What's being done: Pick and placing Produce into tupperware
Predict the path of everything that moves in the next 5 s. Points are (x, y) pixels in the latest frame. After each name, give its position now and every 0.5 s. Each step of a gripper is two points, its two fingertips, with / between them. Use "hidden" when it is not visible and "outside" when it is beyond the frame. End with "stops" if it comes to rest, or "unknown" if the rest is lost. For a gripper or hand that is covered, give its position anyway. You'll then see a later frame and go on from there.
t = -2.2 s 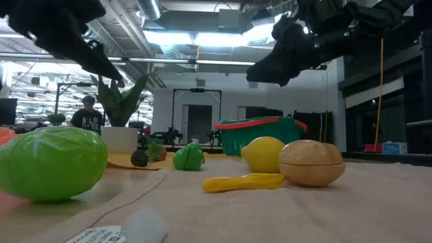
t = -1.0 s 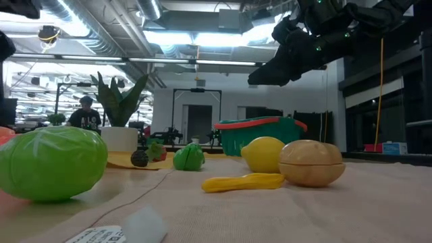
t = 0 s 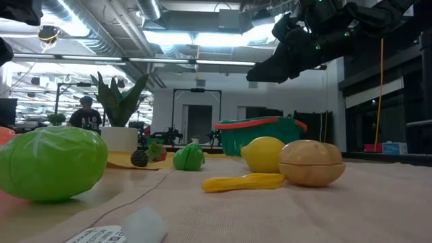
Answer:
orange toy fruit: (2, 140) (2, 140) (2, 140) (2, 140) (2, 140) (2, 140) (15, 125) (29, 110) (57, 86) (108, 47) (164, 61)
robot's left gripper: outside outside outside outside outside outside outside (3, 152)/outside (85, 75)/(82, 68) (121, 60)/(120, 52) (175, 71)/(172, 62)
robot's right gripper: (248, 75)/(246, 79) (248, 75)/(246, 79) (248, 75)/(246, 79) (248, 75)/(246, 79) (248, 75)/(246, 79) (248, 75)/(246, 79) (248, 75)/(246, 79) (248, 75)/(247, 79) (249, 77)/(248, 82) (249, 78)/(247, 81) (256, 73)/(249, 71)

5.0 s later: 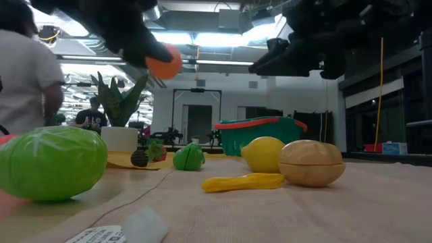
orange toy fruit: (164, 61) (183, 65) (202, 67) (221, 69) (229, 71) (227, 74) (224, 77) (223, 76) (225, 77) (230, 71) (237, 67)
robot's left gripper: (175, 71)/(172, 62) (193, 75)/(189, 65) (218, 92)/(213, 83) (236, 81)/(230, 72) (238, 81)/(231, 71) (236, 84)/(228, 74) (233, 86)/(225, 76) (233, 86)/(225, 76) (233, 91)/(226, 83) (223, 91)/(217, 84) (210, 88)/(203, 82)
robot's right gripper: (256, 73)/(249, 71) (248, 63)/(242, 54) (249, 63)/(241, 54) (254, 65)/(242, 51) (248, 67)/(237, 49) (223, 95)/(213, 74) (222, 91)/(213, 72) (221, 89)/(214, 75) (221, 87)/(216, 74) (222, 79)/(219, 68) (231, 81)/(230, 75)

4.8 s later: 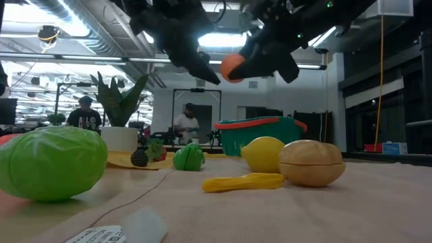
orange toy fruit: (234, 68) (242, 65) (251, 62) (264, 69) (277, 78) (273, 86) (266, 94) (259, 102) hidden hidden hidden
robot's left gripper: (218, 83)/(210, 76) (197, 75)/(192, 69) (174, 70)/(172, 66) (171, 73)/(170, 69) (168, 78)/(170, 74) (167, 80)/(168, 77) (159, 86)/(160, 84) (158, 93)/(158, 91) stops
robot's right gripper: (229, 76)/(226, 68) (233, 83)/(233, 78) (242, 67)/(244, 67) (261, 72)/(264, 75) (269, 81)/(276, 83) (260, 84)/(268, 86) (254, 97)/(260, 99) (252, 105)/(258, 107) (250, 116)/(256, 118) (251, 131)/(257, 131) (252, 135)/(258, 136)

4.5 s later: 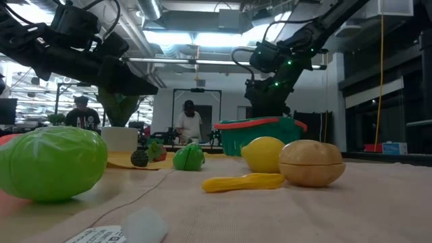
robot's left gripper: (158, 93)/(158, 91) (157, 93)/(158, 91) (157, 93)/(158, 91) (157, 93)/(158, 91) (158, 93)/(158, 91) (158, 88)/(158, 86) (158, 87)/(158, 85) (158, 82)/(158, 79) (148, 67)/(143, 61) (142, 64)/(135, 57) (131, 55)/(121, 45)
robot's right gripper: (251, 131)/(257, 131) (252, 135)/(258, 136) (249, 140)/(255, 140) (244, 137)/(252, 138) (240, 119)/(247, 121) (255, 80)/(259, 86) (267, 97)/(270, 101) (261, 80)/(263, 85) (283, 63)/(280, 71) (300, 67)/(289, 77) (312, 63)/(291, 80)

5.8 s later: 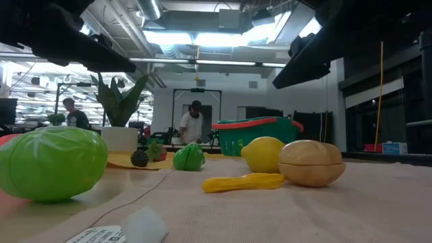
tan toy potato: (311, 163) (311, 163) (311, 163) (311, 163) (311, 163) (309, 162) (303, 158) (294, 147) (297, 148) (292, 131) (283, 80)
robot's right gripper: (298, 67)/(276, 86) (299, 70)/(276, 87) (316, 111)/(279, 117) (332, 176)/(291, 163) (334, 180)/(293, 166) (326, 190)/(292, 174) (318, 186)/(289, 173) (310, 171)/(287, 163) (314, 173)/(291, 166) (309, 165)/(290, 160) (289, 89)/(280, 95)

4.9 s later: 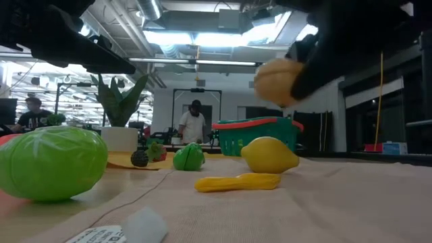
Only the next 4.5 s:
tan toy potato: (283, 82) (284, 75) (279, 73) (274, 72) (266, 77) (261, 81) (256, 87) (248, 97) hidden hidden
robot's left gripper: (135, 71)/(118, 64) (134, 72)/(117, 66) (135, 72)/(119, 67) (140, 75)/(127, 70) (140, 75)/(127, 71) (140, 75)/(127, 71) (140, 75)/(127, 71) (139, 75)/(124, 70) stops
robot's right gripper: (295, 100)/(282, 107) (282, 80)/(281, 88) (270, 82)/(275, 88) (263, 79)/(272, 85) (256, 89)/(265, 92) (250, 90)/(258, 93) (248, 97)/(256, 100) (249, 101)/(255, 103) (246, 95)/(250, 96) (258, 89)/(261, 90)

